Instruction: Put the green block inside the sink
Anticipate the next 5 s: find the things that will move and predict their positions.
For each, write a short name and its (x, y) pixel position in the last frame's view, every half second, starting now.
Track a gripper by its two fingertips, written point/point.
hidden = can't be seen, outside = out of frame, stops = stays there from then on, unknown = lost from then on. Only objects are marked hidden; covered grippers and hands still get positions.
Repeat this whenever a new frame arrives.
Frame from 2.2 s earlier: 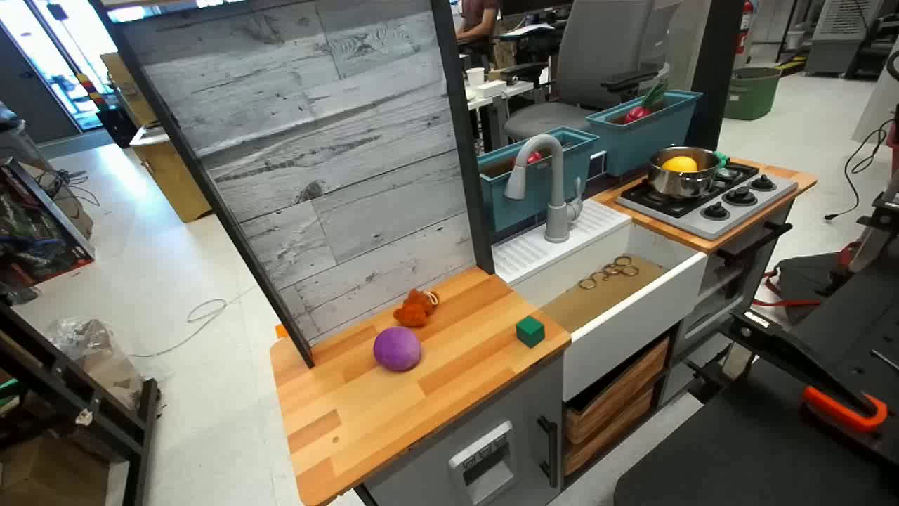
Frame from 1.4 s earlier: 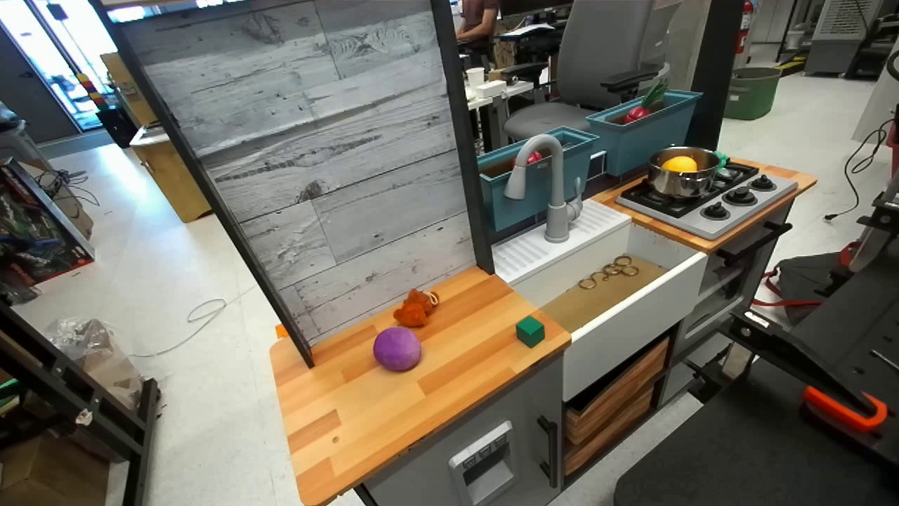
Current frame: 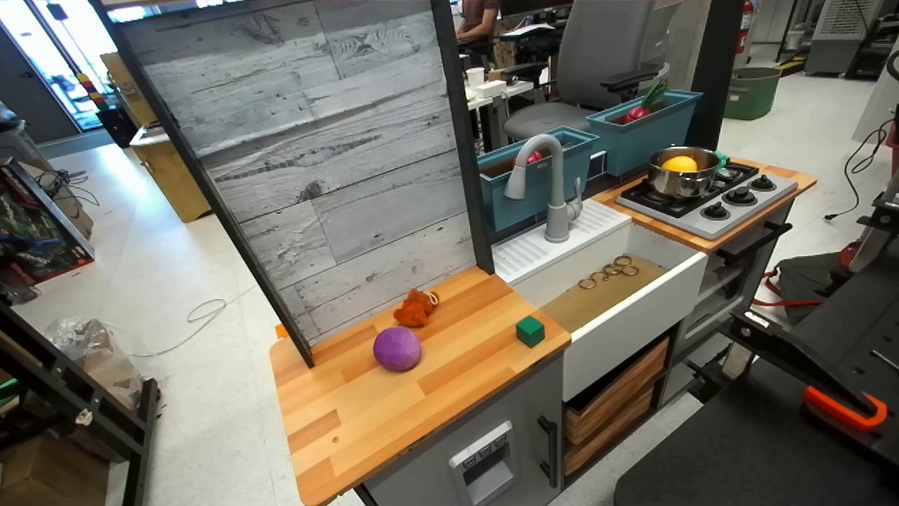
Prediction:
gripper: outside outside outside outside (698, 75)/(663, 109) (598, 185)/(571, 223) (556, 251)/(536, 290) (532, 274)/(513, 313) (534, 296)/(514, 335) (534, 314)/(516, 347) (527, 324)/(518, 338)

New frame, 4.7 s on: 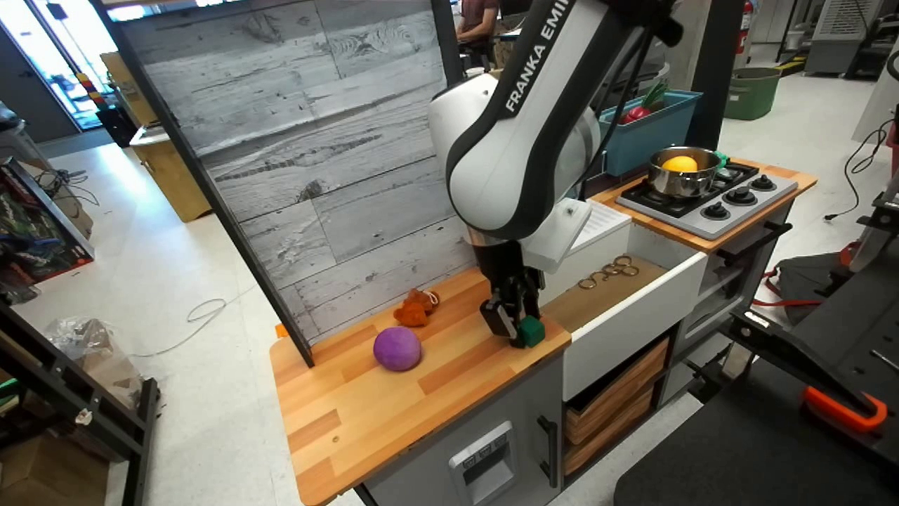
green block: (530, 330) (531, 329) (506, 310) (500, 285) (532, 250) (588, 227) (645, 214) (654, 227) (652, 247) (647, 265) (645, 265)
gripper: (533, 319)/(519, 345) (526, 324)/(518, 338) (513, 318)/(503, 332) (480, 276)/(467, 288) (516, 243)/(502, 253) (598, 223)/(584, 232) (646, 210)/(632, 218) (658, 224)/(645, 232) (650, 245)/(639, 253) (650, 262)/(639, 271) (649, 255)/(632, 270)

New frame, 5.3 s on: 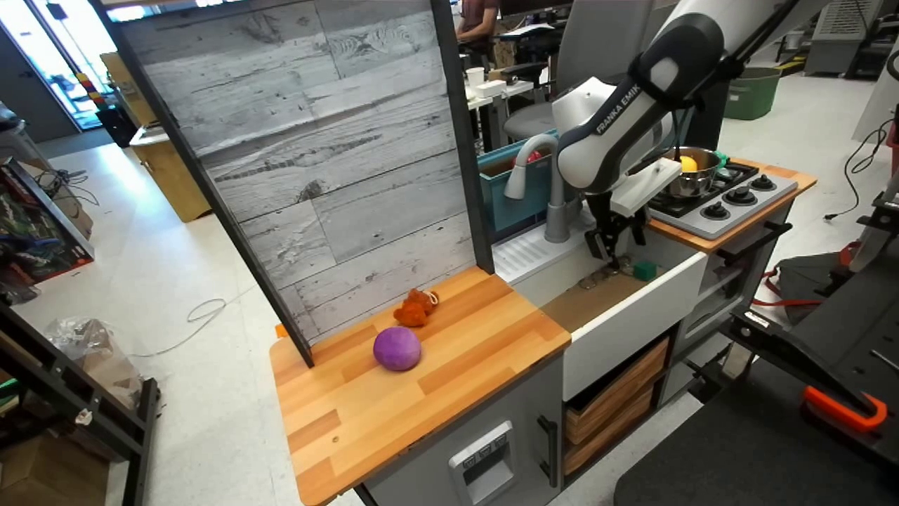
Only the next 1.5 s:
gripper: (640, 245)/(616, 267) (619, 245)/(592, 270) (606, 250)/(576, 275) (590, 249)/(557, 276)

